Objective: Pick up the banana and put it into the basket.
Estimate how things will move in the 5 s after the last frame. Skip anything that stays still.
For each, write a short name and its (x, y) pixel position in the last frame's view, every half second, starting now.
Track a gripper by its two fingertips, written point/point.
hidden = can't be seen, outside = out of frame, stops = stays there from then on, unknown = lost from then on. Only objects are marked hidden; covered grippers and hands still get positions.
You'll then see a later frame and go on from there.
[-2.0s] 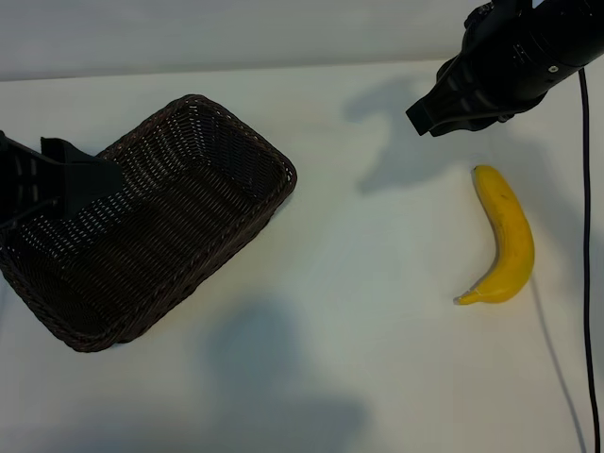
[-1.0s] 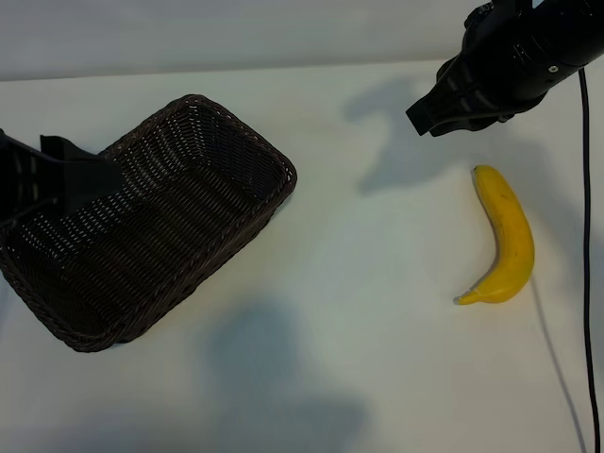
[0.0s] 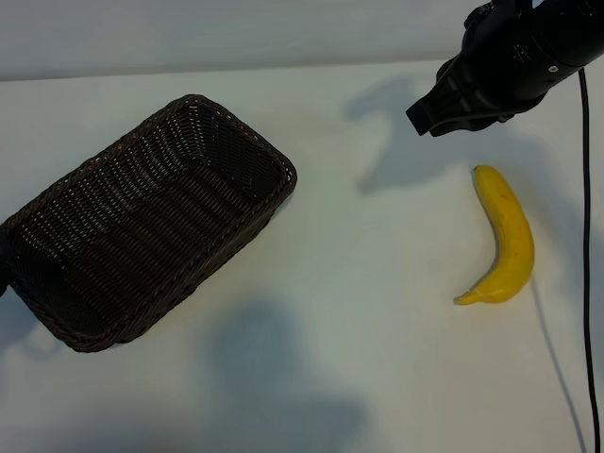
dark brown wicker basket: (147, 223) (147, 223) (147, 223) (165, 225) (174, 208) (224, 178) (258, 163) (277, 156) (294, 184) (304, 186) (314, 186)
robot's left gripper: outside outside/(13, 266) (41, 302)/(76, 268) (64, 283)/(86, 260) (58, 245)/(82, 225) (104, 163)/(126, 147) (149, 134)/(168, 119) (166, 129)/(183, 113) (193, 166)/(208, 150) (200, 169)/(217, 151) (202, 162)/(226, 136)

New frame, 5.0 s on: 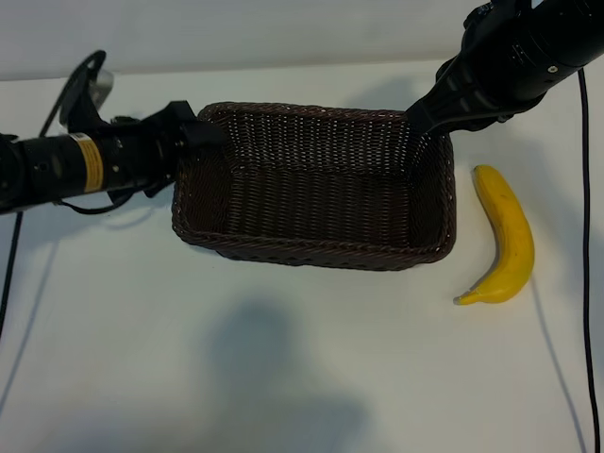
robot's left gripper: (202, 162)/(226, 136) (148, 129)/(177, 109) (134, 125)/(165, 111) (117, 98)/(150, 85) (117, 88)/(149, 80) (102, 81)/(137, 72) (112, 130)/(147, 121) stops
robot's right gripper: (430, 124)/(448, 114) (430, 124)/(448, 114) (430, 124)/(448, 114) (430, 124)/(448, 114) (424, 108)/(442, 98) (418, 89)/(437, 79) (448, 85)/(467, 73) (556, 120)/outside (507, 178)/(558, 157) (503, 187)/(550, 174) (489, 214)/(532, 201)

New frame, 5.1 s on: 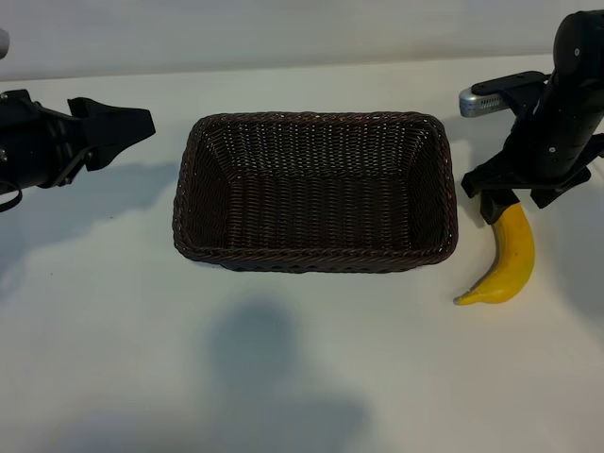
yellow banana: (506, 239) (505, 240) (501, 244) (505, 229) (507, 180) (479, 103) (415, 128) (381, 157) (353, 178) (325, 188) (335, 180)
robot's right gripper: (489, 217)/(532, 203) (485, 219)/(527, 206) (484, 228)/(511, 220) (483, 228)/(511, 221) (518, 159)/(549, 151) (487, 69)/(519, 67) (395, 108)/(423, 96) (360, 135)/(384, 122) (346, 152)/(374, 138) (341, 129)/(381, 111) (374, 111)/(417, 89)

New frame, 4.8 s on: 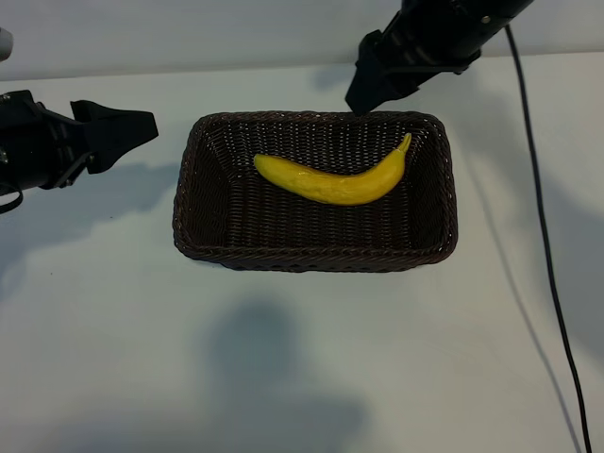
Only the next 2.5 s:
robot's right gripper: (354, 103)/(396, 84) (387, 109)/(430, 86) (400, 103)/(444, 81) (401, 103)/(444, 81) (409, 102)/(452, 79) unknown

